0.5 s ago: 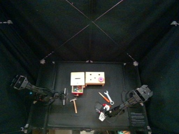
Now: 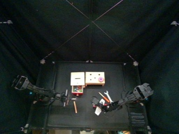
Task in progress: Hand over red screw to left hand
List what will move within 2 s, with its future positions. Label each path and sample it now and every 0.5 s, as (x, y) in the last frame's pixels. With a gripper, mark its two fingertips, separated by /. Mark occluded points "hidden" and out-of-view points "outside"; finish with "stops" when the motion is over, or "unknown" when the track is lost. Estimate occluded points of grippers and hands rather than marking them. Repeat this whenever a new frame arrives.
red screw: (94, 107) (90, 104) (85, 102) stops
robot's left gripper: (78, 98)/(77, 103) (83, 98)/(82, 103) (85, 98)/(84, 103) (86, 98)/(85, 103) (86, 99)/(85, 103)
robot's right gripper: (90, 107)/(92, 103) (86, 106)/(87, 103) (85, 105)/(87, 101) stops

